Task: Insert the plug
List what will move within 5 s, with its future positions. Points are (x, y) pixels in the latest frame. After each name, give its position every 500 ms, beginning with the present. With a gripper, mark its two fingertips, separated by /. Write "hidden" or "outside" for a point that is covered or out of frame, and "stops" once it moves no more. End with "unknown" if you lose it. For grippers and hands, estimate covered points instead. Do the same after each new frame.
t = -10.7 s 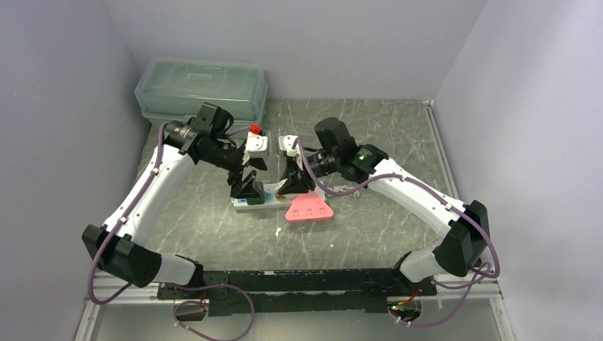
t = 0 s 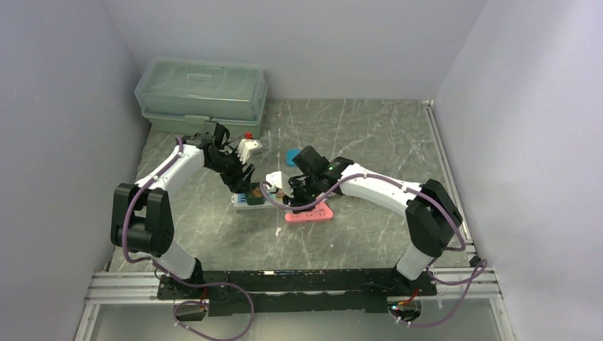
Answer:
robot's left gripper: (244, 180)/(251, 192) (245, 181)/(252, 193) (246, 183)/(252, 194) (251, 188)/(257, 200) (256, 189)/(261, 203) (265, 181)/(269, 196) (266, 168)/(272, 186) (276, 175)/(279, 187) (278, 176)/(280, 185) stops
robot's right gripper: (294, 211)/(294, 207) (295, 215)/(294, 210) (295, 216)/(295, 212) (295, 216)/(295, 211) (296, 215)/(295, 211) (298, 217)/(297, 212) (299, 216)/(298, 212) (299, 215)/(299, 211) (299, 210)/(299, 205) (299, 209)/(299, 204) (300, 201)/(300, 196)

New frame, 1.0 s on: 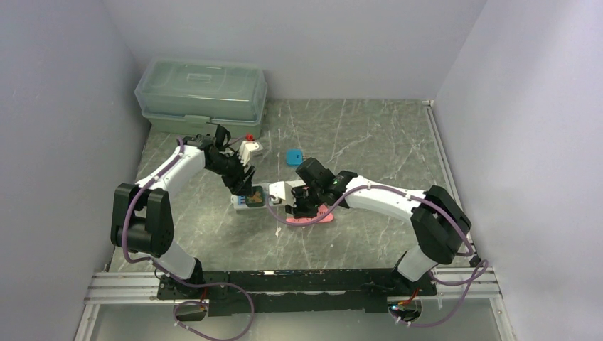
robot's left gripper: (246, 183)/(252, 194) (251, 188)/(257, 200) (256, 189)/(261, 202) (265, 181)/(269, 196) (266, 167)/(272, 186) (276, 175)/(279, 187) (278, 176)/(280, 185) stops
robot's right gripper: (295, 216)/(295, 211) (295, 216)/(295, 211) (296, 215)/(295, 211) (298, 217)/(297, 212) (299, 216)/(298, 211) (299, 215)/(299, 211) (299, 210)/(299, 205) (299, 209)/(299, 204) (300, 201)/(300, 196) (301, 204)/(301, 199) (299, 206)/(299, 202)

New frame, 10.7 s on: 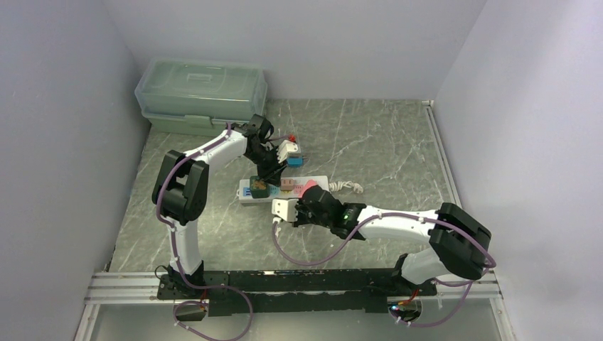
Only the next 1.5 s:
robot's left gripper: (279, 181)/(280, 186) (277, 174)/(280, 187) (266, 153)/(271, 177) (282, 172)/(279, 199)
robot's right gripper: (296, 206)/(297, 201) (297, 206)/(298, 201) (300, 194)/(301, 189) (288, 195)/(289, 190)

